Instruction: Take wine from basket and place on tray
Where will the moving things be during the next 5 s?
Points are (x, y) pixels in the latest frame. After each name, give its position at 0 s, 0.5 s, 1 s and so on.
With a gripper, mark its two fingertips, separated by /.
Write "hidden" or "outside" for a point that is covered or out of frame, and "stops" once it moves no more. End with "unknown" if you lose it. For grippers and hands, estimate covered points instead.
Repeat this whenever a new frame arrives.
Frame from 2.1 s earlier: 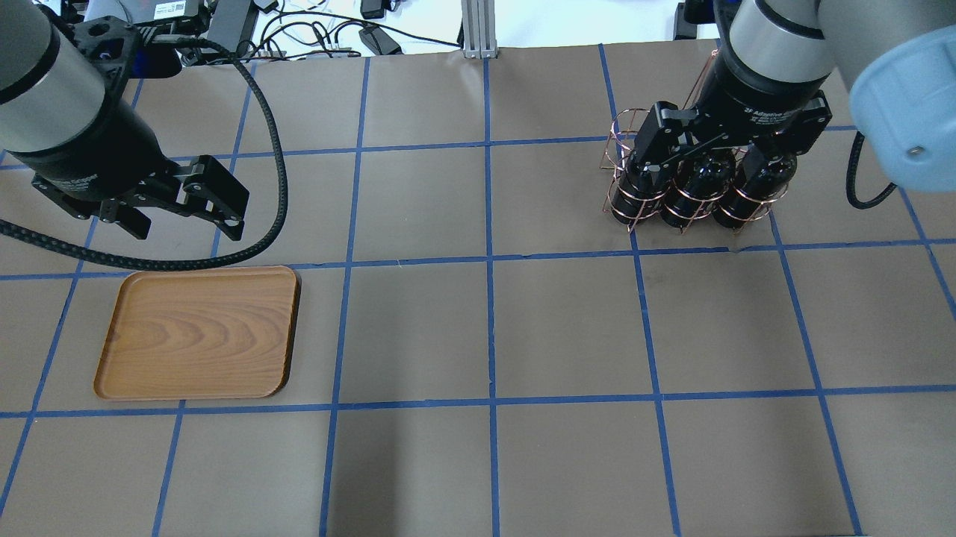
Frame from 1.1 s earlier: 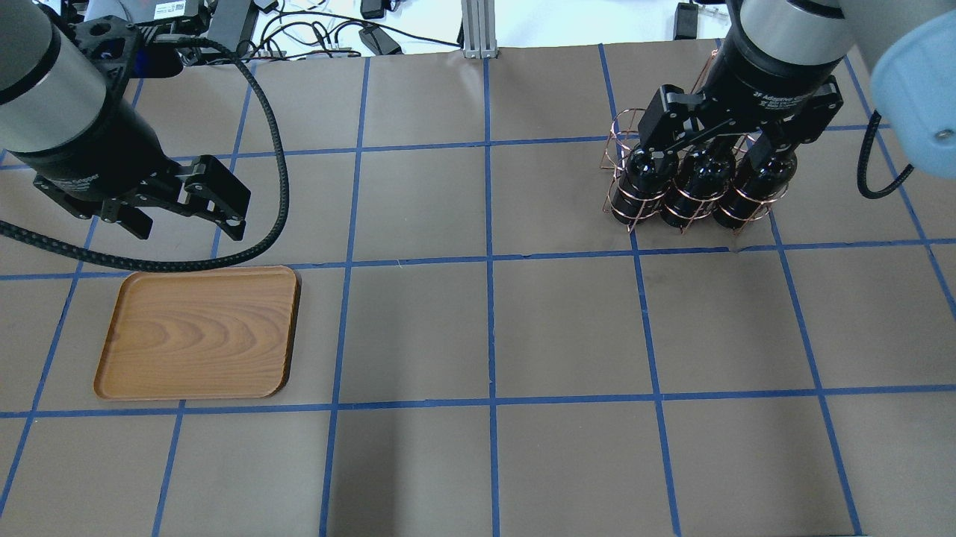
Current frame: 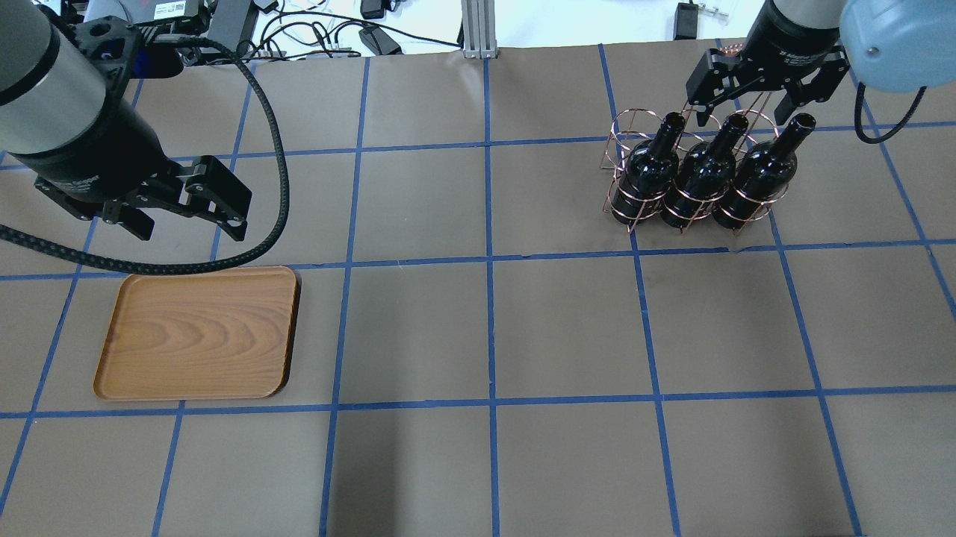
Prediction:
dark wine bottle: (702, 175) (702, 175) (702, 173) (709, 163) (741, 136) (655, 196) (491, 252) (385, 285) (355, 299) stops
robot's left gripper: (152, 229)/(238, 230) (153, 229)/(239, 229) (153, 226)/(239, 227) (152, 226)/(238, 226) (146, 225)/(233, 226) (118, 214)/(204, 220) (57, 210)/(141, 215) (32, 223)/(108, 237) (28, 226)/(103, 241) (31, 225)/(106, 239) (67, 228)/(146, 233)
robot's right gripper: (702, 119)/(774, 119) (707, 129)/(771, 131) (705, 136)/(753, 137) (712, 130)/(735, 130) (762, 77)/(792, 76) (660, 156)/(691, 155) (480, 209)/(506, 213) (365, 245)/(388, 253) (330, 263)/(351, 271) (313, 244)/(367, 266) (398, 199)/(471, 215)

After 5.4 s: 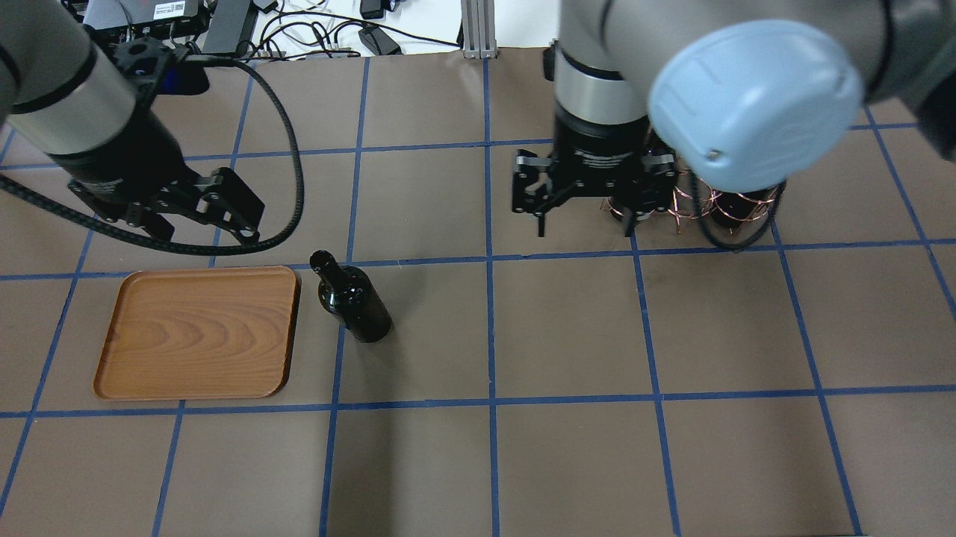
robot's left gripper: (172, 236)/(251, 241) (251, 258)/(323, 266) (281, 267)/(350, 276) (296, 278)/(356, 287) (307, 285)/(352, 291) (322, 288)/(341, 291) (330, 287)/(332, 287) (300, 279)/(351, 286) (297, 275)/(359, 284) (309, 280)/(352, 286) (321, 284)/(342, 286)
robot's right gripper: (543, 228)/(621, 229) (671, 217)/(744, 213) (670, 159)/(753, 158) (637, 139)/(720, 140) (632, 137)/(715, 139) (634, 137)/(718, 139) (633, 141)/(717, 143) (633, 143)/(716, 144) (634, 143)/(718, 145) (632, 149)/(714, 150) (630, 161)/(711, 162)

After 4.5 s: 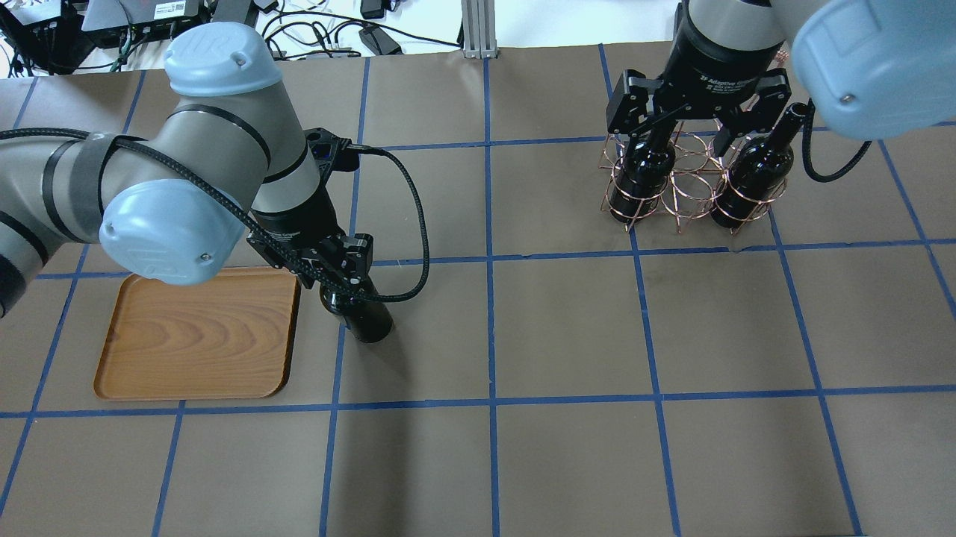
dark wine bottle: (353, 300) (353, 298) (337, 288) (259, 285) (181, 283) (149, 287) (155, 290) (160, 292) stops
robot's left gripper: (308, 280)/(353, 286) (321, 284)/(343, 287) (302, 268)/(324, 271) (210, 237)/(233, 242) (96, 245)/(116, 251) (81, 261)/(100, 267) (91, 266)/(109, 271) (95, 268)/(113, 273) (68, 257)/(116, 271) (30, 243)/(104, 249) (102, 230)/(189, 219)
robot's right gripper: (632, 148)/(714, 149) (631, 158)/(712, 159) (633, 208)/(716, 200) (625, 206)/(708, 194) (626, 194)/(708, 182) (627, 173)/(710, 162) (639, 140)/(720, 134) (647, 106)/(735, 107) (657, 103)/(751, 101) (644, 125)/(731, 122) (679, 118)/(763, 119)

